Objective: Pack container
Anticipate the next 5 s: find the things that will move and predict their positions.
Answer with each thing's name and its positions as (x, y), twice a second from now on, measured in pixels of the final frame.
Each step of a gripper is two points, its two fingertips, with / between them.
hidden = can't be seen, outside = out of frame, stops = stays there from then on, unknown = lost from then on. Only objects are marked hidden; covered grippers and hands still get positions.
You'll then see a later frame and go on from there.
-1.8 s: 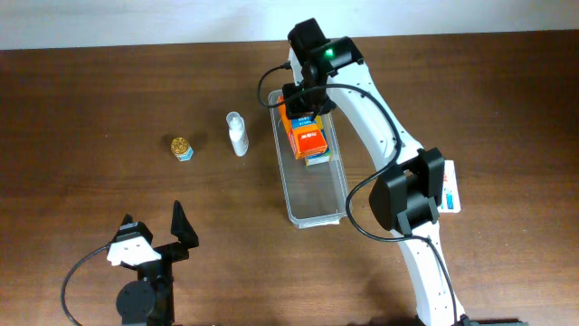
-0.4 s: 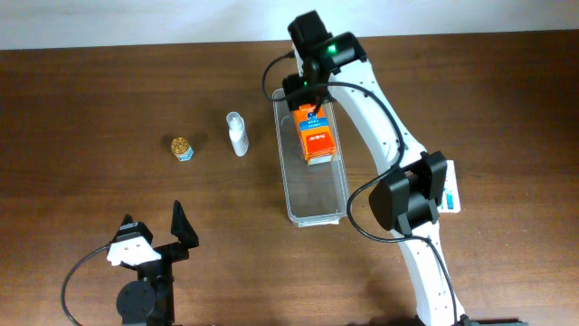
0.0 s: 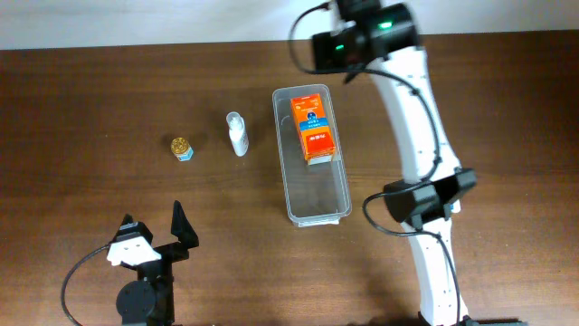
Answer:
robot's right gripper: (319, 58)/(352, 55) (435, 59)/(473, 67) (437, 67)/(479, 77) (448, 102)/(493, 111) (433, 172)/(479, 175) (431, 186)/(474, 187) (427, 184)/(468, 185) (425, 182)/(465, 183) (422, 185)/(463, 186) (430, 185)/(450, 185) (428, 177)/(447, 179)

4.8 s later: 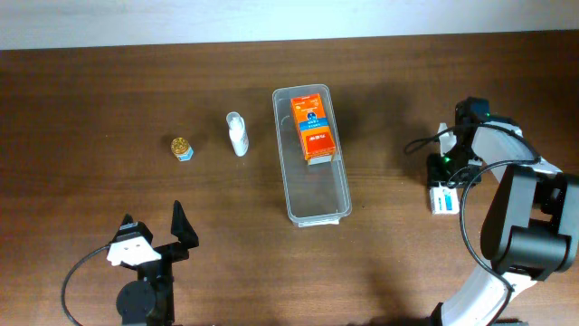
flat white medicine box: (443, 187) (442, 188) (441, 189) (441, 189) (443, 188) (445, 187) (443, 178) (438, 156) (432, 135) (375, 132) (323, 131)
robot's right gripper: (429, 186)/(449, 186) (432, 154)/(449, 155) (427, 177)/(449, 178) (425, 187)/(447, 187) (429, 187)/(449, 187) (430, 187)/(450, 187) (434, 187)/(449, 186) (435, 179)/(449, 180) (420, 134)/(433, 136) (355, 101)/(365, 101) (319, 102)/(330, 100)

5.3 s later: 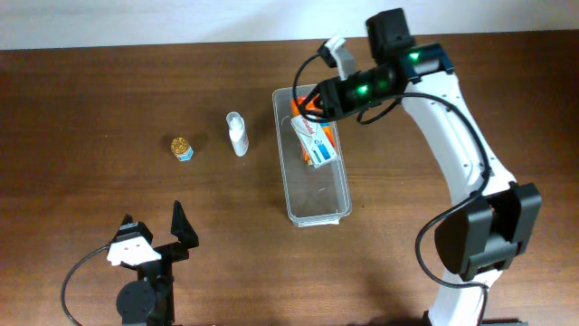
robot's right gripper: (301, 109)/(312, 106) (318, 114)/(326, 112) (327, 126)/(331, 125) (328, 129)/(332, 128) (324, 134)/(327, 133) (325, 135)/(327, 134) (321, 137)/(323, 136) (317, 138)/(318, 137) (321, 132)/(322, 132) (324, 137)/(324, 136) (318, 137)/(319, 137)

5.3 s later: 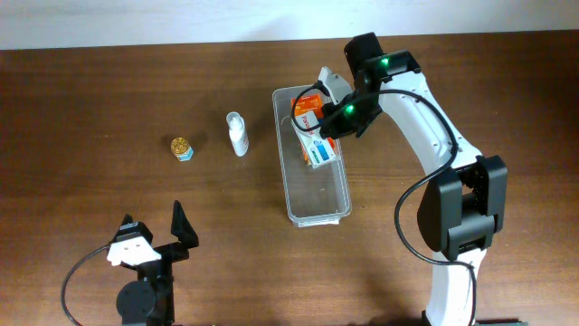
flat white medicine box: (315, 140) (312, 143) (310, 144) (307, 144) (299, 150) (289, 158) stops
robot's left gripper: (131, 216)/(175, 203) (131, 216)/(175, 203) (131, 216)/(175, 203) (131, 216)/(175, 203) (131, 216)/(175, 203) (131, 216)/(175, 203) (131, 216)/(175, 203) (131, 216)/(175, 203) (131, 216)/(175, 203) (128, 214)/(173, 201) (113, 196)/(165, 188)
robot's right gripper: (322, 134)/(323, 134) (324, 140)/(324, 140) (321, 141)/(321, 141) (316, 138)/(316, 138) (312, 138)/(312, 138) (310, 134)/(310, 134) (335, 104)/(335, 104) (420, 92)/(465, 92) (514, 76)/(560, 92) (529, 71)/(575, 88) (529, 71)/(575, 88)

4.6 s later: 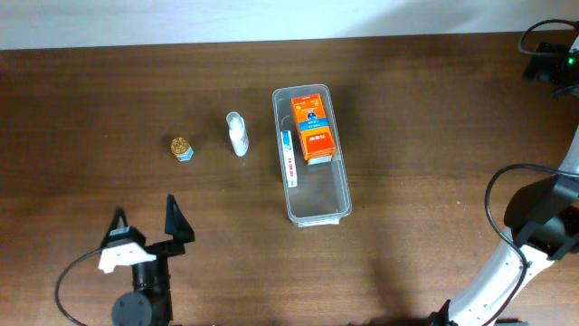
robot's left gripper: (123, 208)/(169, 196) (110, 188)/(165, 182) (151, 85)/(202, 92) (196, 85)/(237, 93) (216, 109)/(257, 119) (203, 119)/(245, 125) (204, 128)/(244, 132) (206, 115)/(246, 122) (208, 113)/(247, 120) (211, 120)/(249, 127) (212, 123)/(249, 129)

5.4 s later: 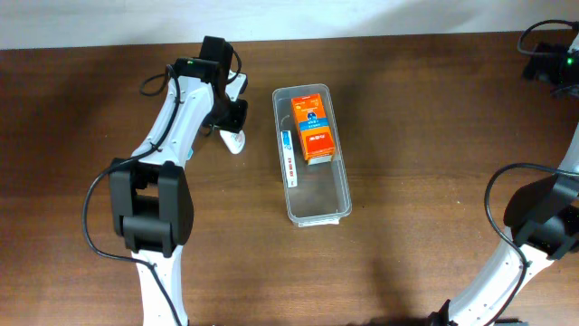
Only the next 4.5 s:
small white bottle: (230, 134) (227, 124) (263, 104) (311, 143) (306, 157) (309, 155) (319, 164) (319, 168) (317, 175) (318, 175)
robot's left gripper: (225, 125)/(238, 128) (225, 116)/(236, 118) (269, 98)/(280, 102) (310, 134)/(320, 140) (306, 148)/(316, 154) (310, 145)/(320, 152) (320, 156)/(329, 162) (319, 155)/(331, 164) (320, 151)/(333, 161) (293, 69)/(329, 95)

